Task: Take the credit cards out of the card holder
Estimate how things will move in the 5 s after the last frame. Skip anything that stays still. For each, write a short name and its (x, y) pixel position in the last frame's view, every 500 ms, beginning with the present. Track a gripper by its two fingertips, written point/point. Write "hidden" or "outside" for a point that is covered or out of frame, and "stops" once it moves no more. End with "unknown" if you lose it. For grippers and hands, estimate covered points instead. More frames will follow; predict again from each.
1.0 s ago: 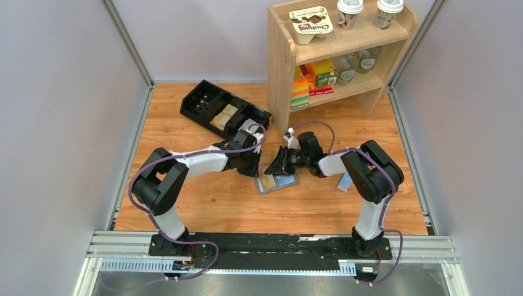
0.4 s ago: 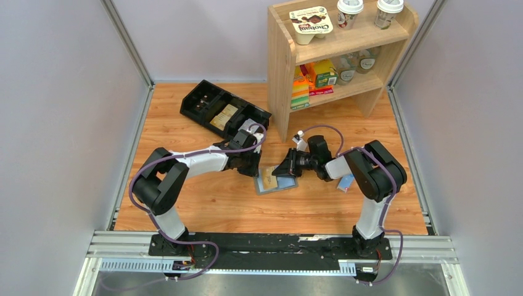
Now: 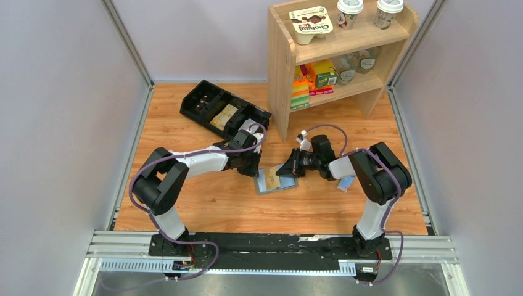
gold credit card: (272, 177) (281, 174) (283, 167) (282, 159) (278, 153) (271, 146) (233, 125) (218, 117) stops
robot's left gripper: (258, 177)/(258, 177) (258, 176)/(258, 176) (252, 168)/(262, 172) (260, 146)/(266, 155) (271, 148)/(273, 153) (268, 144)/(268, 144) (223, 119)/(223, 119) (216, 118)/(216, 118) (216, 123)/(219, 119) (207, 127)/(214, 121) (195, 146)/(205, 142)
robot's right gripper: (276, 173)/(276, 173) (286, 170)/(286, 170) (288, 162)/(288, 162) (286, 153)/(286, 153) (283, 148)/(283, 148) (280, 147)/(286, 142) (284, 149)/(298, 143) (286, 151)/(301, 145) (273, 166)/(289, 157) (260, 181)/(278, 168) (260, 188)/(275, 175)

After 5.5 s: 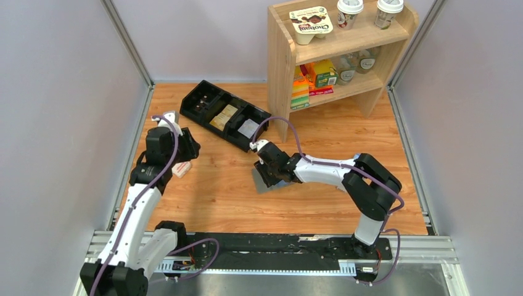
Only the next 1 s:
robot's left gripper: (189, 148)/(199, 145) (169, 153)/(186, 151) (136, 176)/(158, 168)
robot's right gripper: (265, 181)/(271, 177) (275, 156)/(297, 152) (337, 133)/(364, 140)

